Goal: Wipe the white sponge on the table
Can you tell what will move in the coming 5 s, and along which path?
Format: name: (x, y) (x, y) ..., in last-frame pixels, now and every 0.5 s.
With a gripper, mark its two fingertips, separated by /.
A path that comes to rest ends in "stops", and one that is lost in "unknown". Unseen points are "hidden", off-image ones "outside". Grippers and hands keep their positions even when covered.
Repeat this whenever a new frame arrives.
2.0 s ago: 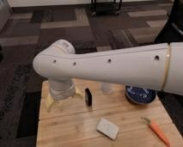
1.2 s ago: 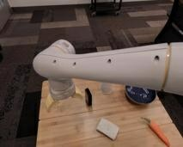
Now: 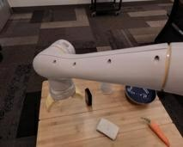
robot's right gripper: (54, 109)/(79, 97) (54, 109)/(79, 97) (54, 109)/(79, 97) (54, 109)/(79, 97) (54, 109)/(79, 97) (55, 110)/(80, 97) (66, 114)/(87, 100) (72, 116)/(92, 101) (72, 116)/(92, 101) (79, 116)/(98, 101) (94, 123)/(109, 105)

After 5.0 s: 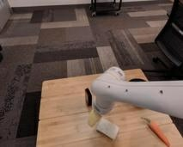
white sponge: (108, 129) (108, 129) (108, 129) (108, 129) (107, 129) (103, 129) (106, 128) (104, 129) (96, 134) (97, 130) (107, 129)
robot's right gripper: (94, 123)/(109, 105) (98, 125)/(112, 107) (97, 129)/(110, 110) (99, 132)/(109, 113) (104, 126)/(105, 123) (96, 125)/(96, 124) (99, 120)/(100, 118) (109, 126)/(109, 124) (91, 130)/(92, 129) (95, 123)/(96, 122) (109, 125)/(110, 124)

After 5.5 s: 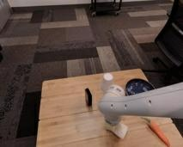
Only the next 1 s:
robot's right gripper: (113, 123)/(114, 122) (112, 126)/(117, 117) (109, 131)/(119, 111)

